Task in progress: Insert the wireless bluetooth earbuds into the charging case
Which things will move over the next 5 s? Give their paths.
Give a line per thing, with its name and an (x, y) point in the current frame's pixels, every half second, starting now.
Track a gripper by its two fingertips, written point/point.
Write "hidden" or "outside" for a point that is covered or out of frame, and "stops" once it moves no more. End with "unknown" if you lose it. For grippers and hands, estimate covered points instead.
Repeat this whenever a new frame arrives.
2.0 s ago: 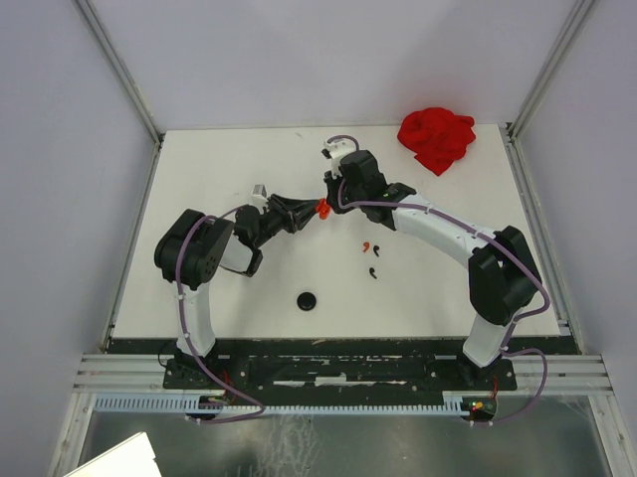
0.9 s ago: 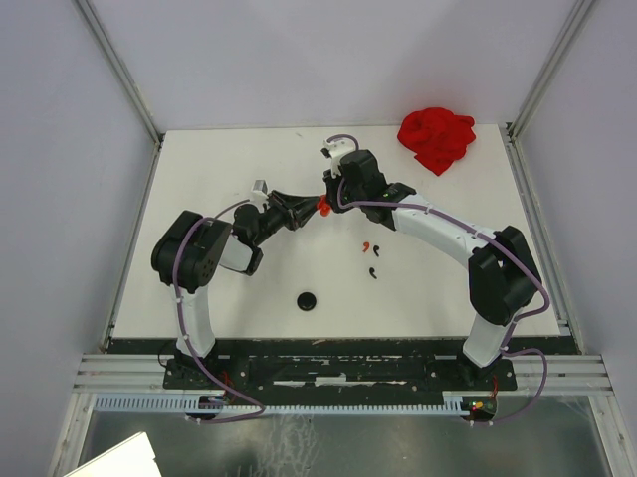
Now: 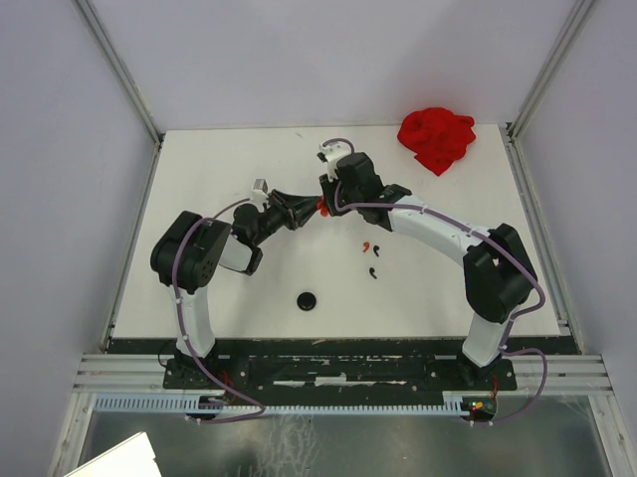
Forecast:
orange charging case: (323, 206) (323, 206) (323, 206) hidden (322, 207) (317, 207) (302, 202) stops
robot's left gripper: (321, 202)/(320, 198) (321, 202)/(320, 198) (321, 202)/(320, 198) (321, 203)/(321, 199) (321, 202)/(321, 199) (309, 207)/(308, 204) (295, 198)/(294, 194) stops
robot's right gripper: (324, 204)/(329, 201) (320, 208)/(328, 203) (318, 209)/(327, 203) (315, 211)/(325, 204) (318, 213)/(329, 205) (344, 203)/(362, 196) (361, 238)/(372, 234) (361, 242)/(371, 238) stops

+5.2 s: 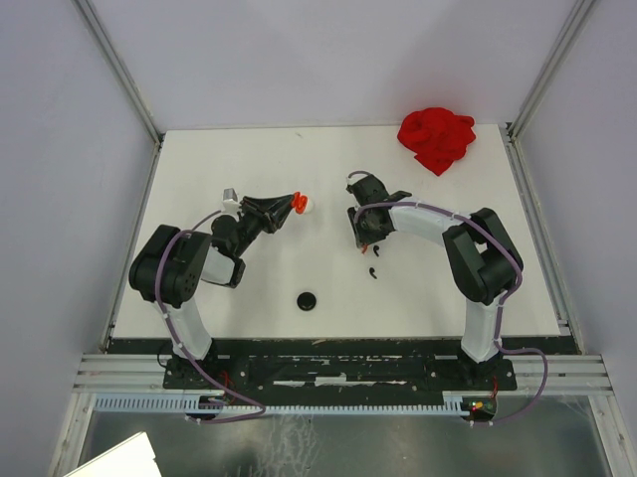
orange charging case: (300, 203) (300, 204) (300, 203) (300, 203) (300, 203) (300, 203) (300, 203) (300, 203) (300, 203) (315, 201) (330, 203)
robot's left gripper: (294, 200)/(293, 196) (294, 201)/(293, 197) (294, 201)/(293, 197) (294, 201)/(293, 197) (294, 201)/(293, 197) (294, 201)/(293, 197) (294, 201)/(293, 197) (294, 200)/(293, 197) (294, 201)/(293, 198) (309, 198)/(308, 195) (325, 199)/(325, 195)
robot's right gripper: (359, 244)/(367, 242) (353, 247)/(361, 244) (342, 244)/(350, 241) (349, 244)/(357, 241) (352, 247)/(360, 244) (352, 249)/(360, 246) (351, 250)/(359, 247) (353, 248)/(356, 247) (350, 230)/(353, 229) (343, 198)/(346, 197) (338, 188)/(341, 186)

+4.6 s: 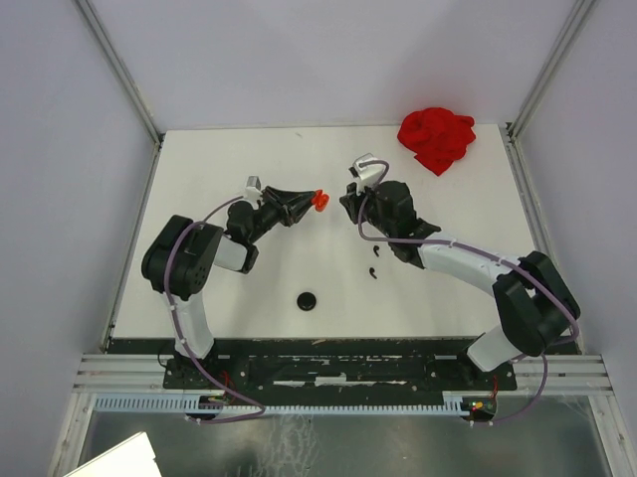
orange charging case: (320, 201) (333, 204) (336, 206) (334, 205) (334, 204) (334, 204) (334, 204) (335, 205) (329, 202) (329, 205) (333, 209)
robot's left gripper: (315, 197)/(314, 194) (330, 201)/(329, 197) (333, 202)/(332, 198) (333, 201)/(332, 197) (332, 200)/(331, 196) (332, 200)/(331, 196) (332, 200)/(331, 196) (332, 200)/(331, 195) (323, 199)/(322, 195) (323, 205)/(323, 201) (330, 205)/(330, 201)
robot's right gripper: (342, 198)/(345, 196) (335, 185)/(338, 183) (333, 193)/(336, 191) (334, 198)/(337, 196) (336, 199)/(339, 197) (336, 202)/(339, 199) (334, 204)/(340, 200) (341, 189)/(353, 181) (351, 191)/(372, 186) (348, 219)/(368, 213) (341, 222)/(362, 216)

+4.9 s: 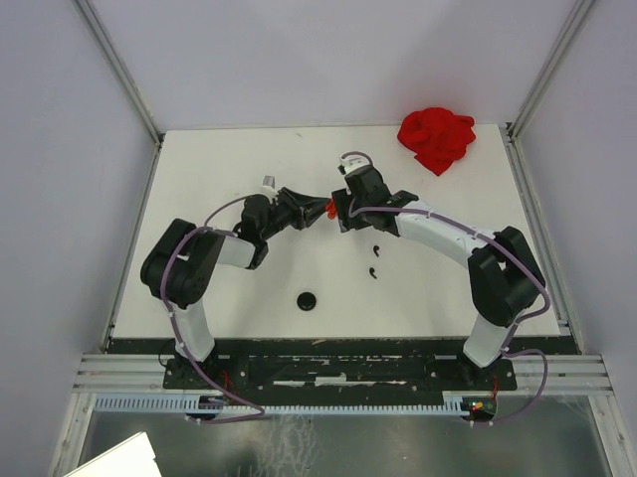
orange charging case: (332, 209) (334, 208) (332, 207) (316, 205) (307, 207) (309, 209) (311, 207) (312, 207) (315, 207) (300, 211) (291, 225)
robot's left gripper: (329, 205)/(329, 201) (330, 205)/(330, 201) (330, 203)/(330, 199) (306, 203)/(306, 199) (302, 203)/(302, 199) (307, 208)/(306, 204) (308, 208)/(307, 203) (309, 208)/(308, 204) (309, 209)/(308, 204) (292, 212)/(291, 208) (282, 226)/(283, 221)
robot's right gripper: (342, 222)/(362, 216) (344, 213)/(365, 207) (350, 212)/(370, 207) (330, 250)/(347, 240) (323, 242)/(342, 233) (310, 229)/(330, 219) (308, 220)/(329, 209) (313, 216)/(336, 206) (328, 216)/(352, 205) (342, 215)/(368, 206) (338, 229)/(363, 217)

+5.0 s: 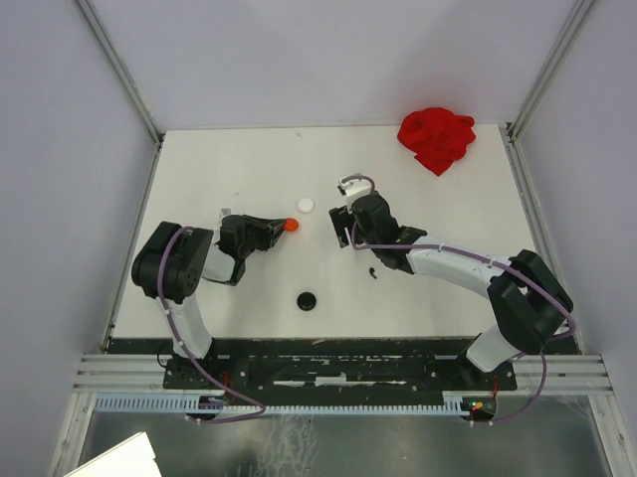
black charging case: (307, 301) (307, 301) (307, 301) (307, 301) hidden hidden hidden (302, 272) stops
robot's left gripper: (283, 225)/(284, 221) (279, 229)/(282, 220) (266, 226)/(273, 213) (257, 222)/(263, 209) (254, 221)/(261, 208) (254, 222)/(261, 209) (254, 222)/(260, 209) (254, 222)/(260, 209) (253, 221)/(259, 208) (256, 220)/(262, 207) (258, 216)/(265, 199)
robot's right gripper: (339, 228)/(364, 216) (326, 250)/(347, 237) (310, 281)/(327, 264) (305, 303)/(320, 283) (308, 315)/(322, 294) (306, 307)/(321, 286) (313, 291)/(330, 272) (316, 274)/(335, 257) (308, 265)/(327, 248) (305, 273)/(321, 254) (303, 279)/(317, 259)

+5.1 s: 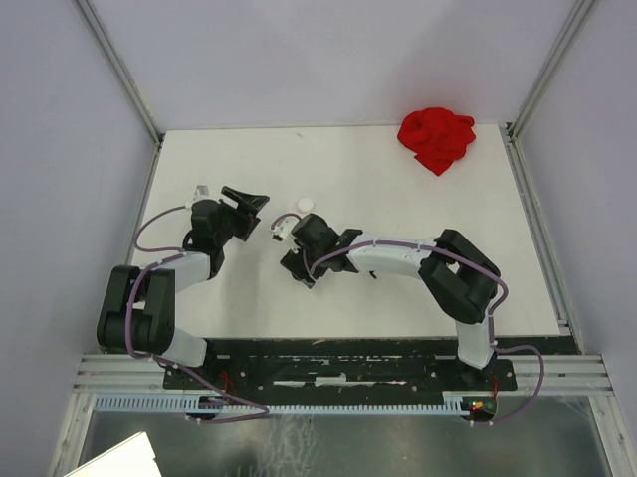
black charging case: (300, 272) hidden hidden hidden hidden (323, 217) (332, 210) (335, 207) stops
robot's left gripper: (258, 218)/(266, 198) (263, 221)/(269, 200) (263, 222)/(268, 201) (263, 222)/(268, 201) (262, 220)/(268, 199) (291, 207)/(298, 190) (315, 206)/(322, 192) (326, 201)/(332, 192) (332, 203)/(337, 196) stops
robot's right gripper: (302, 279)/(316, 259) (300, 282)/(313, 263) (299, 281)/(309, 265) (299, 280)/(308, 266) (304, 272)/(314, 259) (318, 231)/(330, 219) (329, 218)/(340, 207) (333, 214)/(344, 204) stops

